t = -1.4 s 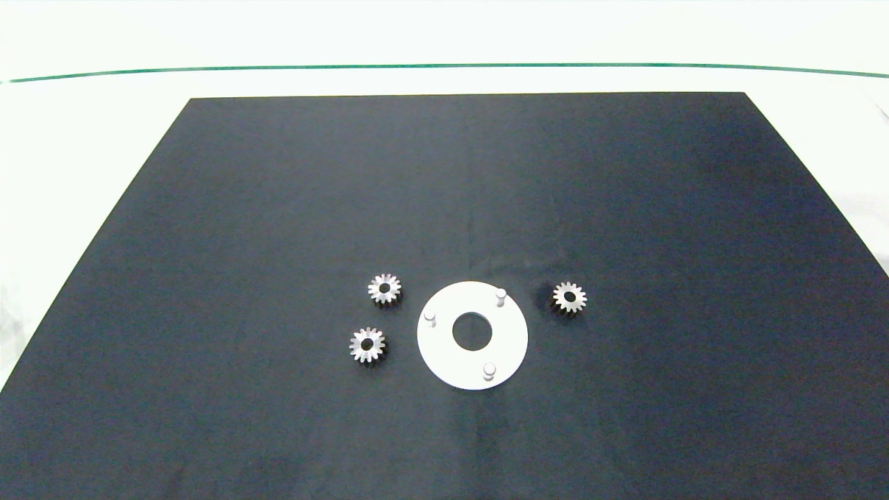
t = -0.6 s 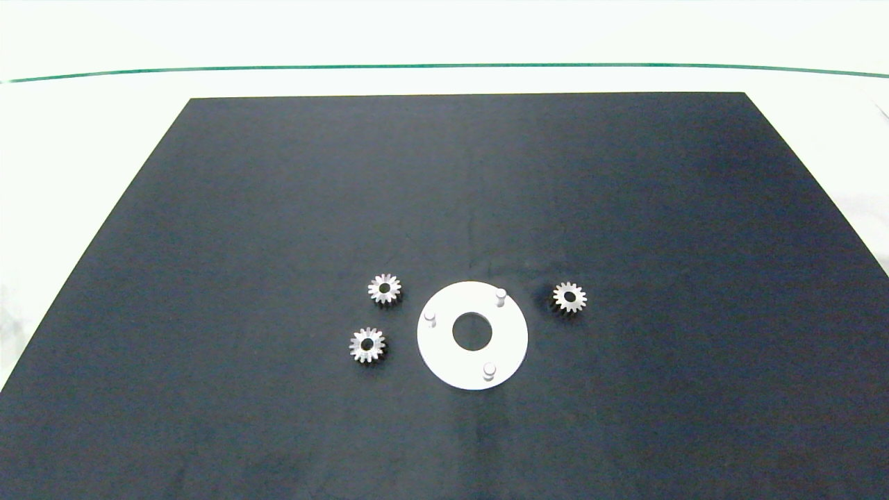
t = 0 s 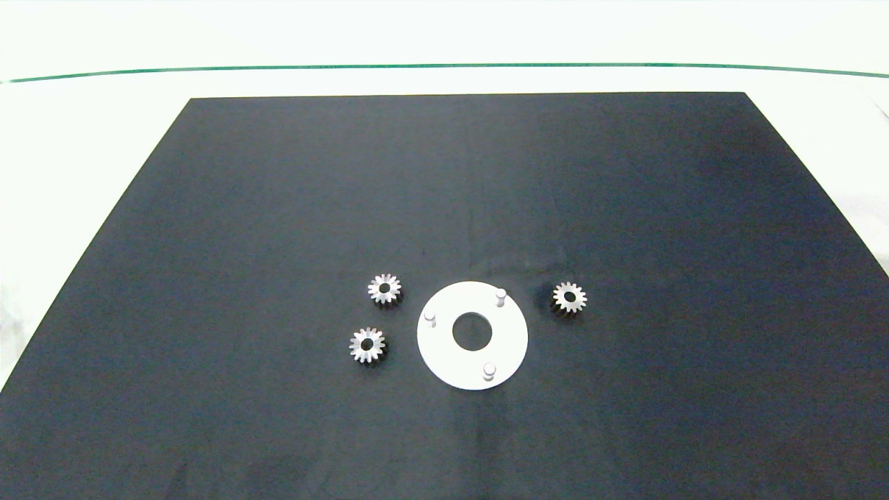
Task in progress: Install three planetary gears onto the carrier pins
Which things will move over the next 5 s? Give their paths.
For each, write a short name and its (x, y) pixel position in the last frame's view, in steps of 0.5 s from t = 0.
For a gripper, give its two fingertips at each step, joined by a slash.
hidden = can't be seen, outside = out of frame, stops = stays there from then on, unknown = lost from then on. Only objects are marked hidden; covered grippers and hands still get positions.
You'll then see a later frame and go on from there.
robot's left gripper: outside outside outside outside outside/(5, 475) outside/(9, 447) outside/(0, 462) outside outside outside outside
robot's right gripper: outside outside outside outside (833, 413)/outside (731, 365)/(785, 299) (683, 346)/(730, 281) (656, 338)/(699, 273) (625, 328)/(667, 267) (597, 319)/(637, 264) (588, 324)/(628, 270)

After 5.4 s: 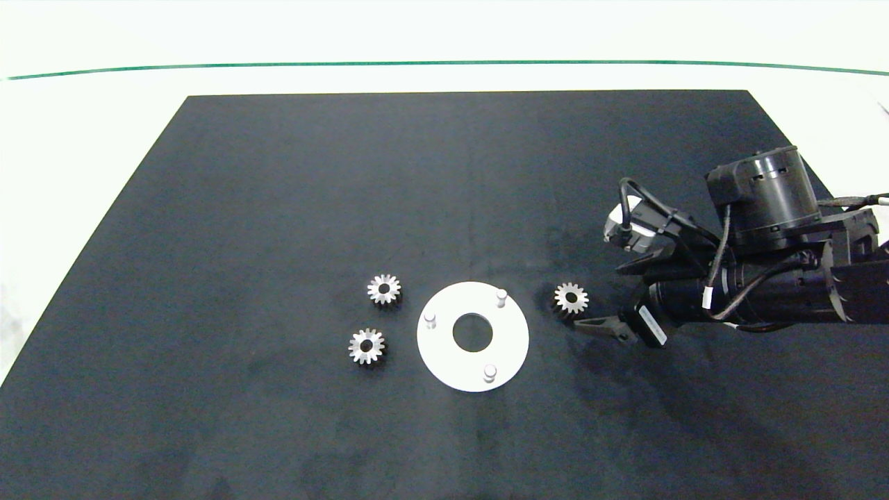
small silver gear: (569, 299) (569, 299) (569, 299) (569, 299) (569, 299) (569, 299) (569, 299) (569, 300) (566, 290) (562, 276) (557, 261)
robot's right gripper: (579, 318)/(619, 267) (562, 319)/(601, 267) (551, 313)/(591, 263) (549, 313)/(584, 270) (550, 311)/(578, 274) (555, 308)/(577, 280) (556, 305)/(572, 284) (559, 303)/(569, 290) (563, 304)/(569, 297) (572, 290)/(578, 283) (549, 262)/(556, 254)

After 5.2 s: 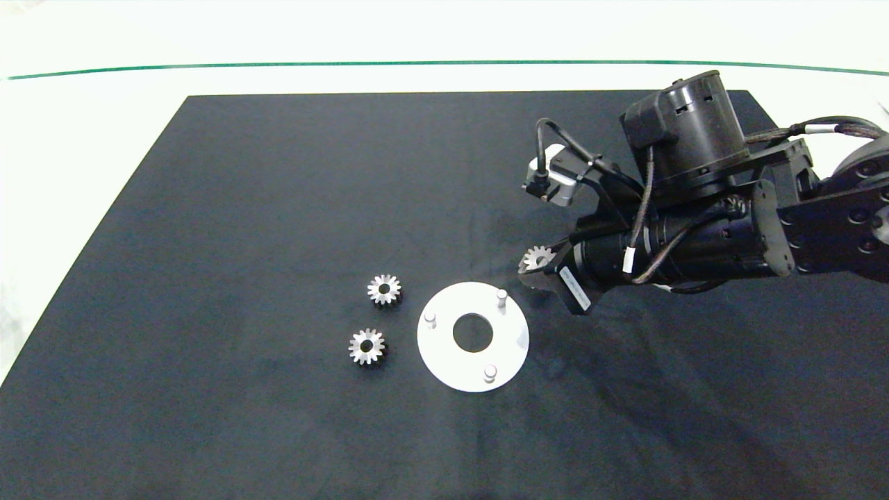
small silver gear: (539, 264) (519, 273) (510, 281) (504, 280) (503, 284) (502, 289) (502, 294) (501, 299) stops
robot's left gripper: outside outside outside outside outside outside outside outside outside outside (135, 303)/(216, 355)
robot's right gripper: (531, 263)/(538, 255) (510, 274)/(517, 267) (503, 281)/(509, 274) (498, 280)/(504, 272) (495, 286)/(502, 279) (489, 288)/(496, 281) (494, 296)/(500, 289) (476, 318)/(524, 265) (491, 315)/(540, 262) (649, 286)/(713, 232) (796, 272)/(883, 222)

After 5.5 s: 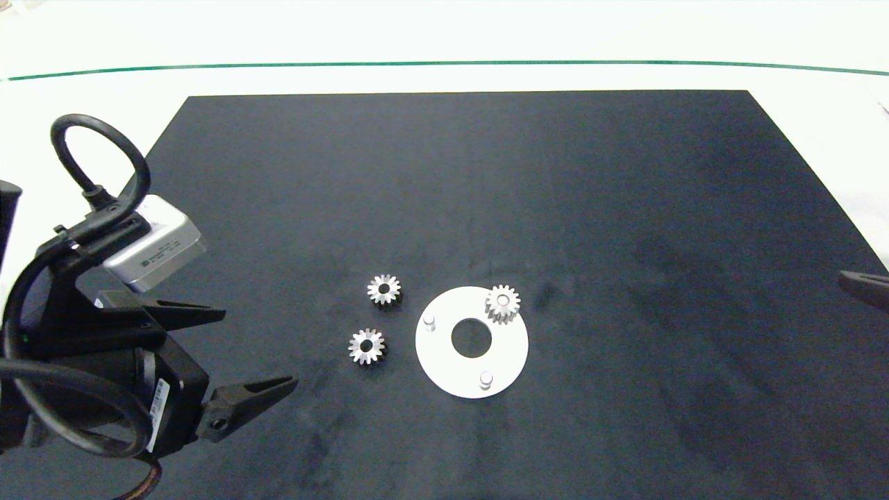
robot's left gripper: (217, 311)/(290, 372) (259, 312)/(325, 375) (300, 302)/(357, 369) (340, 309)/(394, 378) (356, 306)/(407, 370) (351, 310)/(401, 371) (355, 308)/(405, 367) (355, 312)/(404, 371) (356, 315)/(403, 370) (355, 322)/(394, 368) (356, 329)/(388, 366)
robot's right gripper: (846, 273)/outside (843, 298)/outside (852, 298)/outside (870, 295)/outside (876, 295)/outside stops

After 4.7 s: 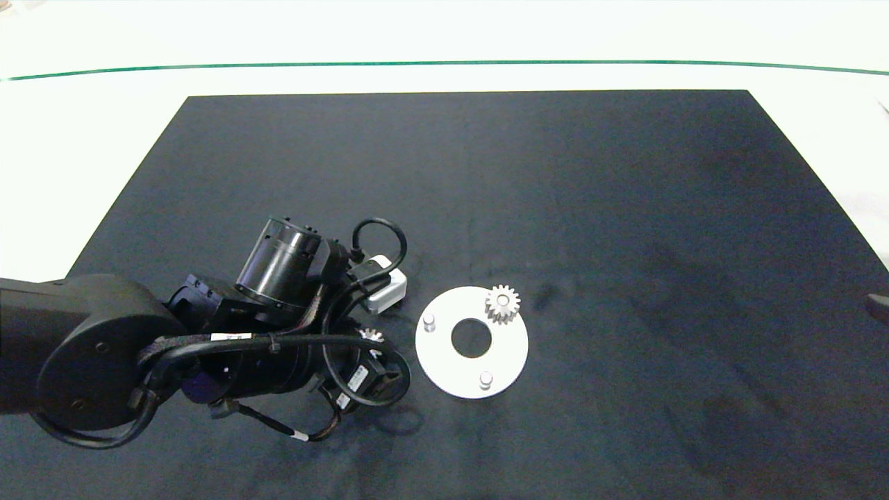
small silver gear: (367, 346) (367, 346) (371, 347) (372, 348) (372, 344) (372, 340) (391, 353) (431, 363) (479, 365) (498, 369) (501, 376)
robot's left gripper: (355, 326)/(391, 369) (358, 330)/(387, 364) (362, 333)/(384, 359) (366, 337)/(380, 354) (368, 340)/(377, 351) (366, 324)/(376, 336) (389, 336)/(399, 351) (433, 353)/(444, 372) (477, 349)/(488, 368) (489, 349)/(499, 367) (496, 356)/(505, 374)
robot's right gripper: (879, 294)/outside (886, 294)/outside (888, 293)/outside (887, 294)/outside (888, 294)/outside (888, 293)/outside (888, 294)/outside outside outside stops

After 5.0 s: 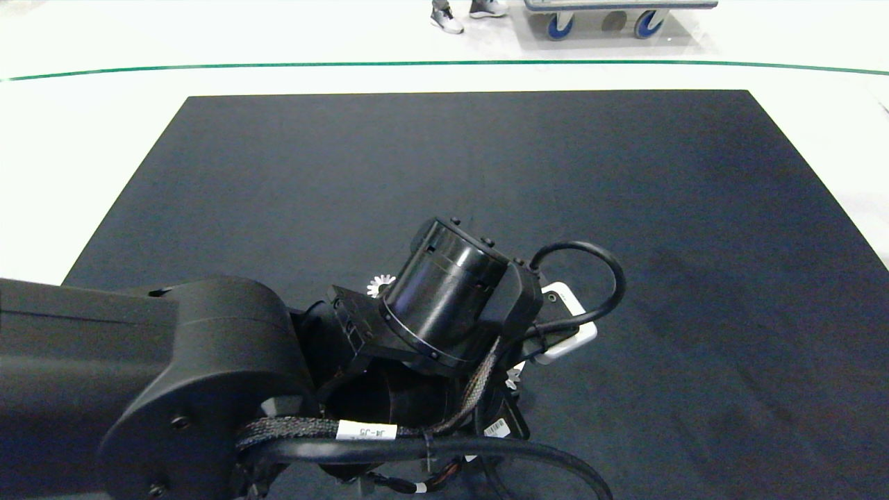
robot's left gripper: (496, 356)/(505, 374) (501, 359)/(510, 376) (497, 362)/(506, 379) (497, 364)/(505, 381) (491, 360)/(500, 377) (486, 360)/(494, 377) (486, 359)/(494, 376) (487, 361)/(496, 378) (487, 363)/(495, 380) (470, 334)/(514, 421) (476, 315)/(527, 397)

